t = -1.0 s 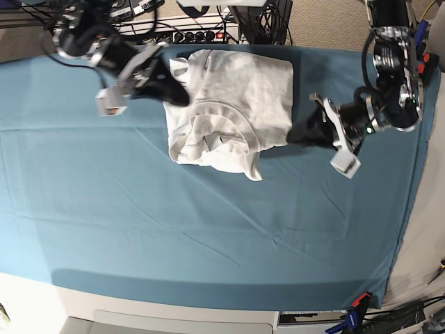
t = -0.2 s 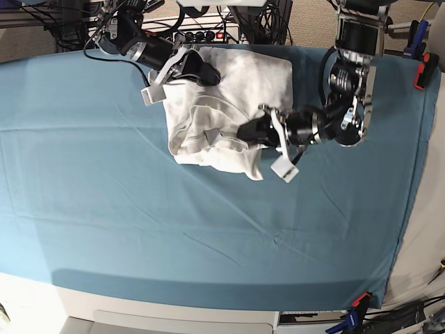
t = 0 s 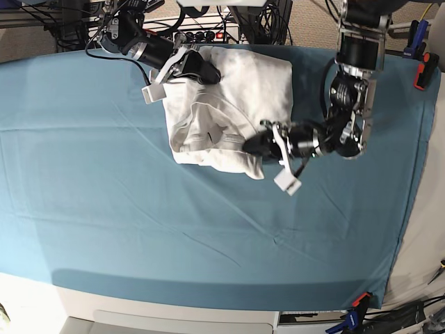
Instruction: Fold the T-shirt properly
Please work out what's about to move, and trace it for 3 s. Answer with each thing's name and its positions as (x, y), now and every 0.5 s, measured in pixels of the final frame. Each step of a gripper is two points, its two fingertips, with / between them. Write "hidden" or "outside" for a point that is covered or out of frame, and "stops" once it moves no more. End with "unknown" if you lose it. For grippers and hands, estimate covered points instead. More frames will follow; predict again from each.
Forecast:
robot's left gripper: (248, 155)/(247, 154) (255, 175)/(255, 175) (291, 201)/(290, 200) (383, 179)/(382, 179) (362, 64)/(362, 63) outside outside
robot's right gripper: (216, 73)/(216, 73) (212, 62)/(212, 62) (196, 81)/(196, 81) (72, 66)/(71, 66) (74, 40)/(74, 40) outside outside

